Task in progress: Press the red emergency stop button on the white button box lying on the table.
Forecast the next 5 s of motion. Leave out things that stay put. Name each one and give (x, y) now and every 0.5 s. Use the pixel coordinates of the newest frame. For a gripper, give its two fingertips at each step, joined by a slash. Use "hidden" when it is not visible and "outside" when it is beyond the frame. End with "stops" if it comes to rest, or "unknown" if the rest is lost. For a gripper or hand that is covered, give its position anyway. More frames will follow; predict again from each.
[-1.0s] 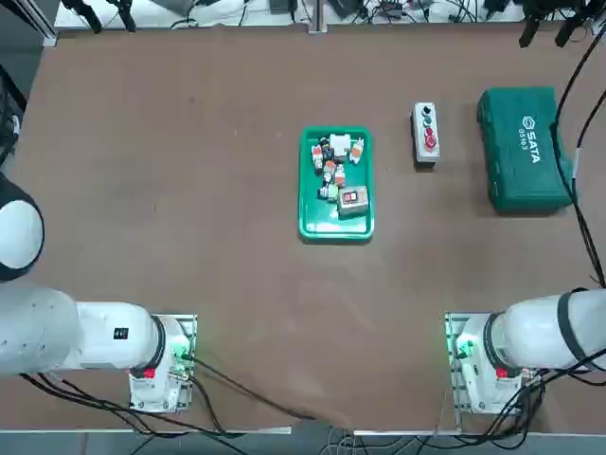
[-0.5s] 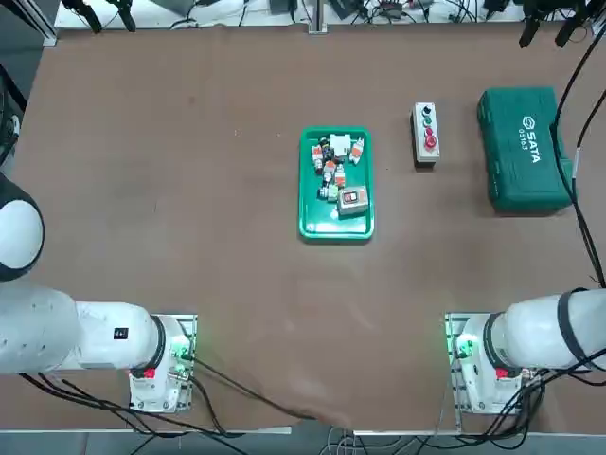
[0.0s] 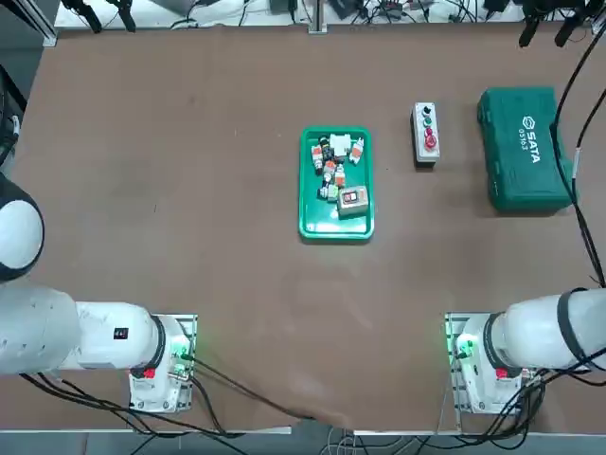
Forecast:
right gripper: (523, 45)/(559, 45) (522, 37)/(558, 36) (521, 43)/(549, 43) (517, 58)/(530, 59) (503, 76)/(511, 77) (466, 105)/(472, 106) (445, 120)/(450, 121) (433, 132)/(438, 133) (429, 137)/(434, 138) (428, 141)/(433, 142) (428, 142)/(433, 143)

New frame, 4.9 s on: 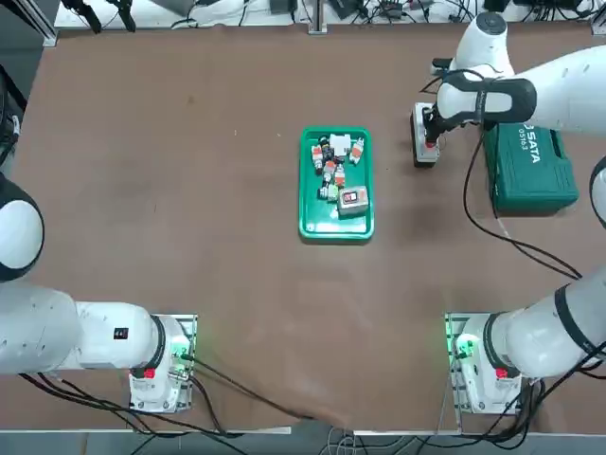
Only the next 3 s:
right gripper: (428, 142)/(433, 143) (428, 142)/(433, 143) (428, 143)/(433, 144) (428, 142)/(433, 143) (437, 122)/(442, 123) (450, 93)/(466, 94) (480, 55)/(512, 61)

